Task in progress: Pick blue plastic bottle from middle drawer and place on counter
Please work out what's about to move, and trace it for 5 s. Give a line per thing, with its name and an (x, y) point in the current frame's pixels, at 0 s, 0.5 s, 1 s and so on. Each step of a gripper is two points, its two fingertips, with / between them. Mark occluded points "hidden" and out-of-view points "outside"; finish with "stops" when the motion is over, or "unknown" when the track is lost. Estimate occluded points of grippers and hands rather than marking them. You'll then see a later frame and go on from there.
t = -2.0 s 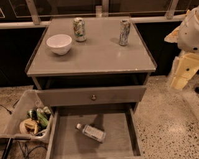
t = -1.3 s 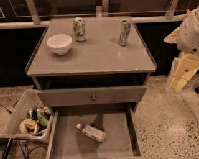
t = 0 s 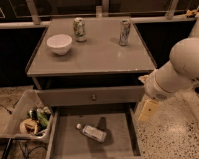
robot gripper: (139, 122)/(139, 78) (128, 128)/(129, 87) (115, 135)/(119, 98) (109, 141)/(115, 105) (103, 146)/(111, 112) (100, 146)/(109, 114) (97, 146)/(106, 115) (93, 149)/(104, 120) (90, 152)/(101, 125) (88, 152)/(98, 128) (88, 146)/(95, 132)

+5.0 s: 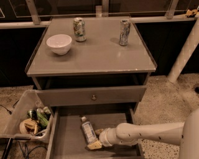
blue-labelled plastic bottle: (89, 132) (87, 132) (87, 132) (90, 130) (94, 128) (99, 126) (109, 123) (111, 121) (112, 116) (114, 108) (116, 100)
robot gripper: (88, 146)/(95, 132) (88, 146)/(94, 133) (88, 145)/(94, 133) (92, 141)/(97, 129) (96, 137)/(100, 126) (101, 133)/(105, 121) (109, 126)/(112, 115) (109, 124)/(112, 112) (110, 120)/(113, 106) (111, 113)/(114, 98) (113, 105)/(115, 89)

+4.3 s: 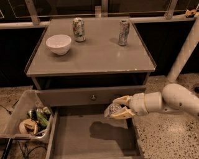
blue-labelled plastic bottle: (113, 111) (115, 103) (117, 94) (119, 87) (121, 74) (124, 55) (127, 44) (125, 39) (117, 33) (116, 42) (113, 52)
robot gripper: (110, 116)/(113, 101) (112, 107)/(115, 92) (114, 99)/(116, 83) (116, 91)/(118, 75) (118, 79)/(118, 61) (122, 60)/(121, 39) (125, 49)/(125, 26) (123, 44)/(123, 21) (114, 38)/(115, 17) (114, 45)/(117, 26) (116, 54)/(120, 39)

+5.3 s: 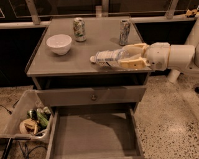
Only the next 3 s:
blue-labelled plastic bottle: (111, 58) (111, 56) (112, 48) (112, 41) (111, 41) (112, 44) (117, 56)
robot gripper: (118, 62)/(123, 48) (117, 59)/(122, 46) (116, 51)/(120, 38) (114, 43)/(118, 30) (113, 43)/(117, 30) (114, 46)/(119, 27) (115, 54)/(126, 17)

